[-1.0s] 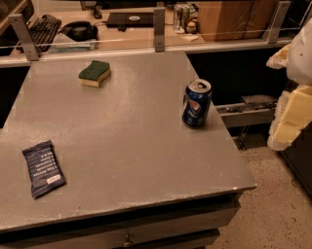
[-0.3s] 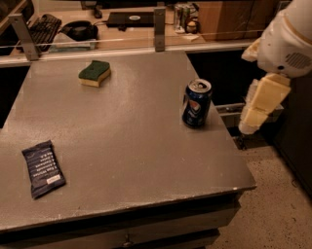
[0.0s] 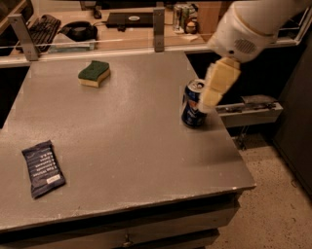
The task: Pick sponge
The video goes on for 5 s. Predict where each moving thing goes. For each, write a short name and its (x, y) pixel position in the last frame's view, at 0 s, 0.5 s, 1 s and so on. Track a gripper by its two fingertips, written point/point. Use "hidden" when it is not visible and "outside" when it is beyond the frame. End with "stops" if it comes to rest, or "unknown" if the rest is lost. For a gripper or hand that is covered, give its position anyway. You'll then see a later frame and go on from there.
green and yellow sponge: (95, 74) (95, 74) (95, 74) (95, 74) (95, 74) (95, 74) (95, 74) (95, 74) (96, 75) (100, 63) (104, 52)
robot gripper: (205, 109)/(209, 45) (157, 87)/(170, 34) (139, 79)/(156, 30) (120, 77)/(137, 31) (99, 79)/(117, 36) (83, 81)/(101, 42) (78, 86)/(97, 48) (78, 89)/(95, 56) (82, 86)/(92, 66) (86, 74)/(95, 55) (90, 63)/(99, 43)

